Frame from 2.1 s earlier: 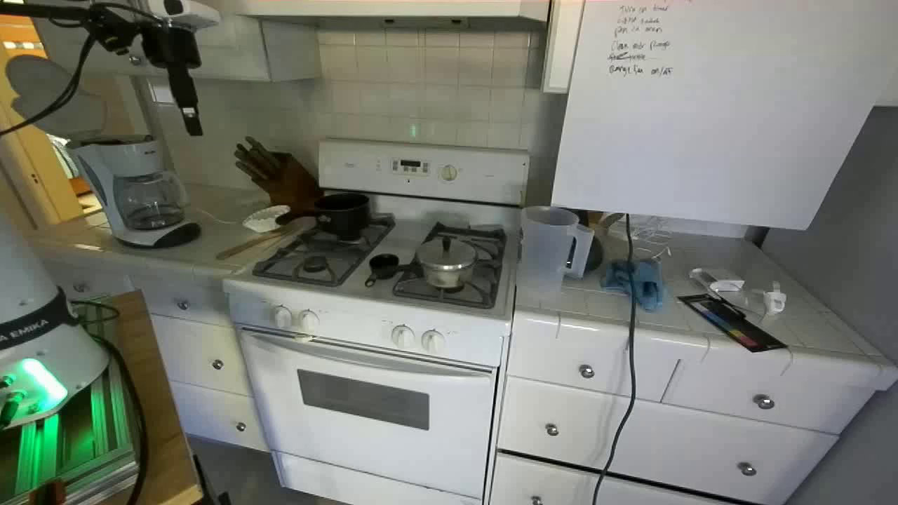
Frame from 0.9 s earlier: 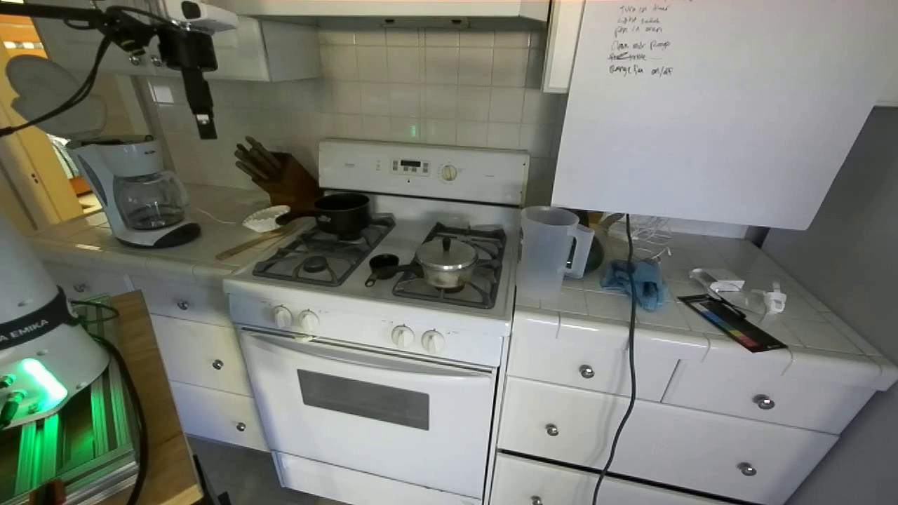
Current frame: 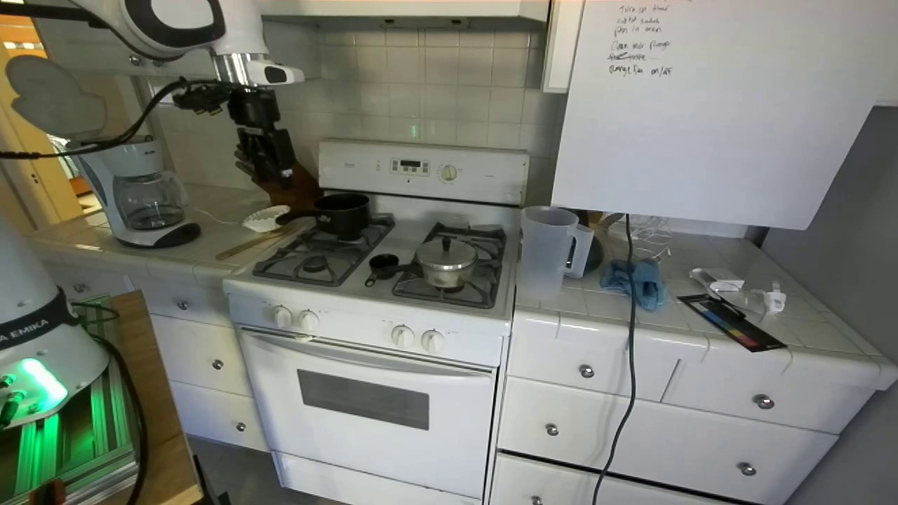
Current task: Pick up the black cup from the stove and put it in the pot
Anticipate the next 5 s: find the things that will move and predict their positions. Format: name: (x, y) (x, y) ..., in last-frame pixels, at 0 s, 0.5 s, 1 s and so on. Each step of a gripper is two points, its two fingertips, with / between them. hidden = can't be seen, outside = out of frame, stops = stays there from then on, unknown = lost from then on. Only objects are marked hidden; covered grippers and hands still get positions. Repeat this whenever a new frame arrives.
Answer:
gripper: (288, 190)/(267, 185) (300, 235)/(274, 226) (304, 241)/(277, 231) (303, 260)/(279, 248) (321, 278)/(301, 265) (336, 282)/(322, 272) (347, 270)/(334, 268) (358, 272)/(342, 273) (358, 273)/(342, 275) (368, 274)/(353, 279) (371, 280)/(358, 286)

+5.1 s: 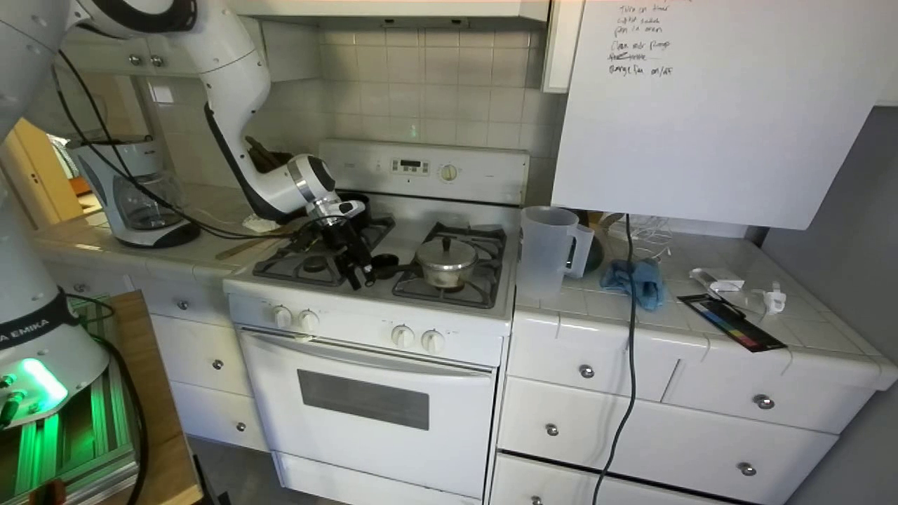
black measuring cup: (383, 267) (383, 267) (387, 266) (393, 262) (387, 242) (372, 221) (358, 207) (354, 201) (347, 189) (335, 181) (325, 184)
gripper: (372, 281)/(359, 288) (377, 279)/(365, 287) (381, 282)/(373, 287) (377, 286)/(376, 286) (377, 276)/(376, 276) (362, 244)/(361, 244) (350, 229)/(349, 230) (352, 230)/(351, 231) (345, 207)/(344, 208) (350, 193)/(349, 194) (344, 191)/(343, 192)

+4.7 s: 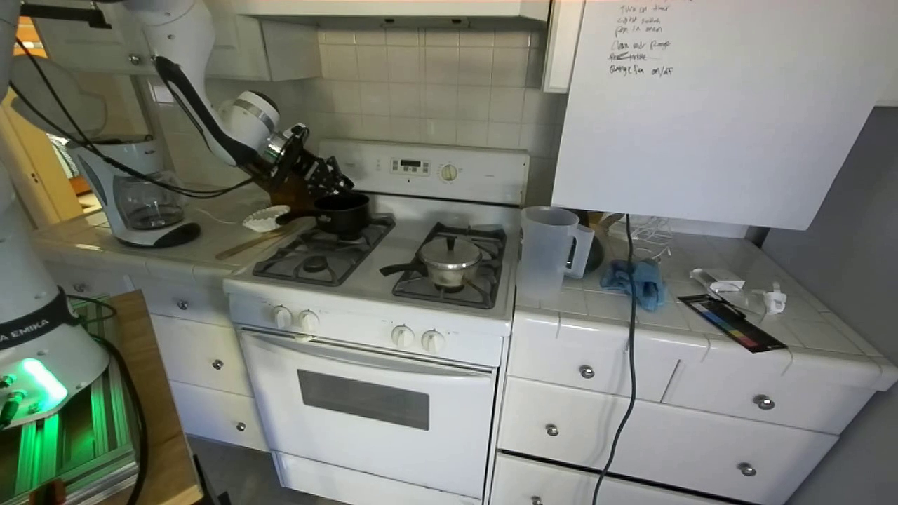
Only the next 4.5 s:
black measuring cup: (331, 180) (322, 186) (323, 192) (325, 197) (331, 202) (337, 206) stops
gripper: (349, 192)/(348, 193) (343, 192)/(342, 193) (347, 194)/(346, 196) (349, 198)/(348, 200) (353, 199)/(349, 205) (357, 189)/(343, 206) (356, 188)/(340, 203) (354, 204)/(341, 211) (343, 214)/(336, 211) (339, 208)/(328, 196)

